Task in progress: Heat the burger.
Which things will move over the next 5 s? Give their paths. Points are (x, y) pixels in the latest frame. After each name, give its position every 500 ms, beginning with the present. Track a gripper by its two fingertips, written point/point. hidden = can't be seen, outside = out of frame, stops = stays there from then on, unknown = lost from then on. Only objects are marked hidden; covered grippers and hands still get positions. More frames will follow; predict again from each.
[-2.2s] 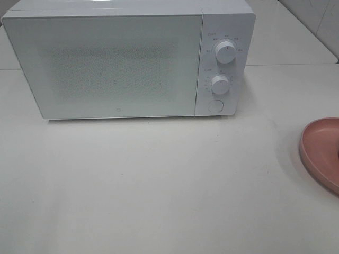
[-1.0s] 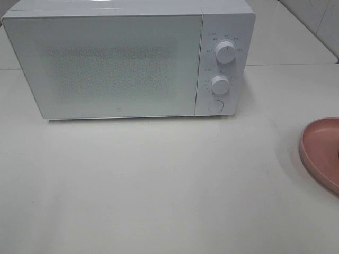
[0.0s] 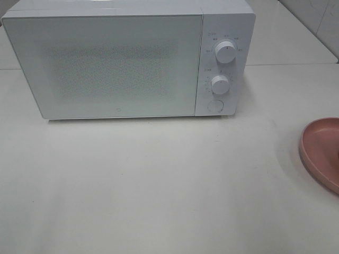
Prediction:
black robot gripper: outside outside outside (288, 55)/(335, 56) (250, 81)/(310, 81) (223, 86)/(281, 85) (225, 90)/(270, 94) (233, 94)/(264, 105) (239, 106)/(251, 113) (242, 112)/(243, 116) (237, 110)/(238, 113)

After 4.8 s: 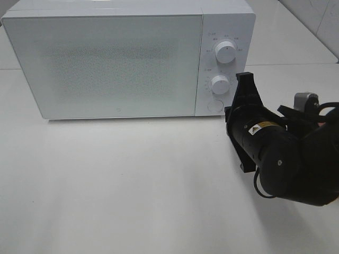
white microwave door: (110, 69) (110, 69) (110, 69) (110, 69) (110, 69) (110, 69) (110, 70) (97, 93) (73, 112) (65, 115) (65, 115)
black robot gripper: (243, 111)/(244, 115) (229, 107)/(230, 111) (227, 105)/(227, 109) (224, 103)/(225, 107) (222, 102)/(222, 106) (218, 103)/(219, 107) (216, 104)/(216, 107) (215, 105)/(215, 108) (215, 105)/(215, 108) (216, 105)/(217, 108) (223, 104)/(224, 108)

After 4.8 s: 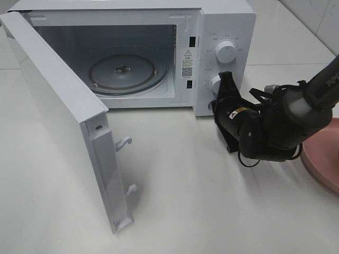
black robot gripper: (218, 105)/(219, 108) (230, 104)/(231, 107) (235, 115)/(239, 119) (240, 127)/(247, 130) (245, 139)/(254, 142) (268, 142)/(285, 142) (291, 144)/(313, 141) (306, 140)/(330, 137) (300, 153)/(336, 147) (296, 163)/(338, 156) (290, 175)/(335, 167)

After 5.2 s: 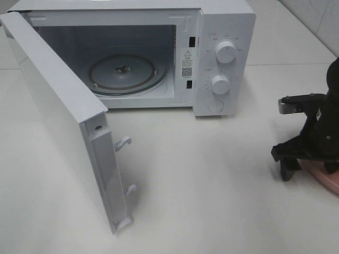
pink plate: (338, 159) (338, 159) (338, 160) (338, 160) (338, 164) (338, 161) hidden hidden hidden hidden (338, 166)
black robot gripper: (286, 179)/(332, 172) (296, 177)/(323, 172) (306, 171)/(314, 168) (306, 171)/(314, 168) (317, 178)/(324, 174) (323, 175)/(330, 171) (326, 172)/(333, 168) (328, 179)/(335, 174) (334, 181)/(337, 177) (338, 187)/(338, 183) (338, 195)/(338, 190)

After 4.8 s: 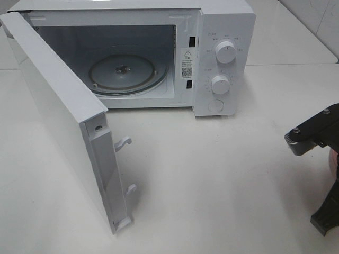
pink plate: (338, 169) (338, 161) (338, 158) (338, 155) (331, 152) (310, 143) (283, 134) (252, 135) (226, 141) (215, 139) (212, 130)
burger: hidden hidden hidden hidden (338, 124) (328, 115) (296, 105) (258, 104) (226, 109) (213, 107) (211, 99)
black robot gripper: (338, 195)/(338, 189) (338, 196)/(338, 190) (338, 193)/(338, 187) (338, 191)/(338, 184) (338, 186)/(338, 179) (335, 173)/(335, 166) (320, 158)/(321, 152) (296, 157)/(296, 151) (276, 165)/(275, 158) (264, 167)/(263, 161) (256, 164)/(255, 159)

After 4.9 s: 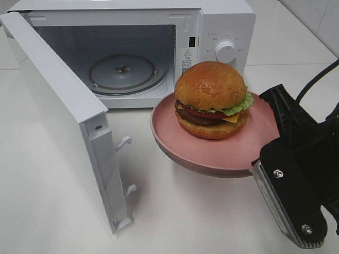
pink plate: (212, 131) (209, 127) (206, 123) (192, 120) (175, 117) (158, 114) (147, 108) (139, 102) (132, 95) (125, 89) (122, 82)
burger: (212, 100) (208, 96) (203, 92) (189, 90) (173, 88) (156, 87) (145, 84) (136, 81) (129, 78) (123, 70) (123, 61)
black robot gripper: (256, 165)/(255, 159) (254, 160)/(252, 156) (251, 156)/(250, 152) (234, 150)/(233, 146) (214, 143)/(213, 138) (194, 136)/(193, 131) (177, 127)/(176, 122) (163, 118)/(163, 113) (154, 110)/(153, 105) (144, 102)/(143, 97) (138, 95)/(138, 91)

